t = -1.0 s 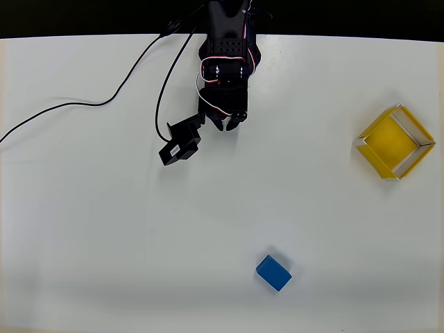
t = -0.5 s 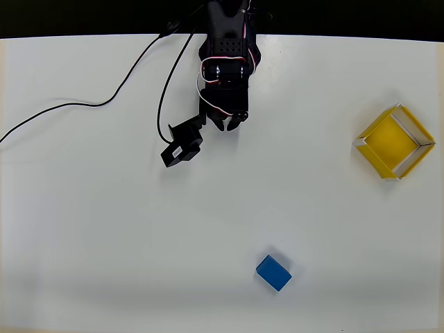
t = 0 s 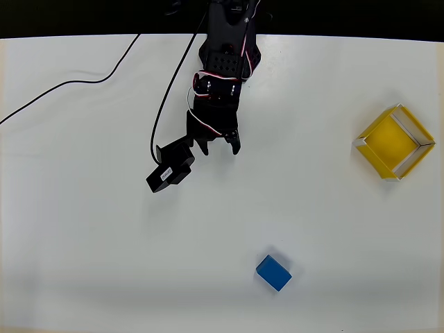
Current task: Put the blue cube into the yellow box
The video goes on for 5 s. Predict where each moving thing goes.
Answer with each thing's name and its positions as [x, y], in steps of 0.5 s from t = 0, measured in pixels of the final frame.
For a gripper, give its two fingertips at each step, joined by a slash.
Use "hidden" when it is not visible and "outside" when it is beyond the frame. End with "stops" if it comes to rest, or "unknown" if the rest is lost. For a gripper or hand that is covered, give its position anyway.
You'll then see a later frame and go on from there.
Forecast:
blue cube: [274, 273] [274, 273] [274, 273] [274, 273] [274, 273] [274, 273] [269, 277] [263, 279] [259, 275] [303, 245] [368, 188]
gripper: [208, 156]/[230, 156] [198, 228]/[234, 229] [205, 269]/[254, 270] [230, 290]/[277, 285] [240, 290]/[285, 284] [250, 285]/[292, 278] [252, 287]/[279, 281] [254, 287]/[271, 282] [249, 283]/[267, 278] [297, 254]/[314, 245] [364, 202]/[378, 188]

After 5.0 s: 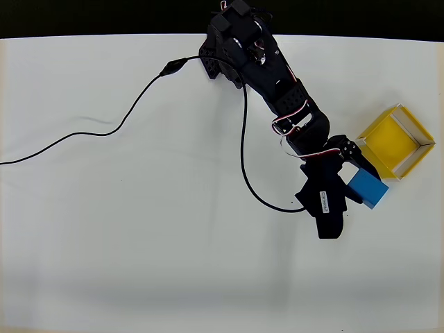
blue cube: [368, 188] [385, 154] [397, 145] [400, 144] [393, 137] stops
gripper: [364, 202]/[378, 188] [396, 153]/[405, 135] [396, 160]/[405, 143] [399, 156]/[407, 139] [398, 154]/[410, 132] [400, 165]/[408, 149] [319, 238]/[321, 237] [226, 186]/[226, 186] [220, 149]/[220, 149] [220, 129]/[220, 129] [220, 129]/[220, 129]

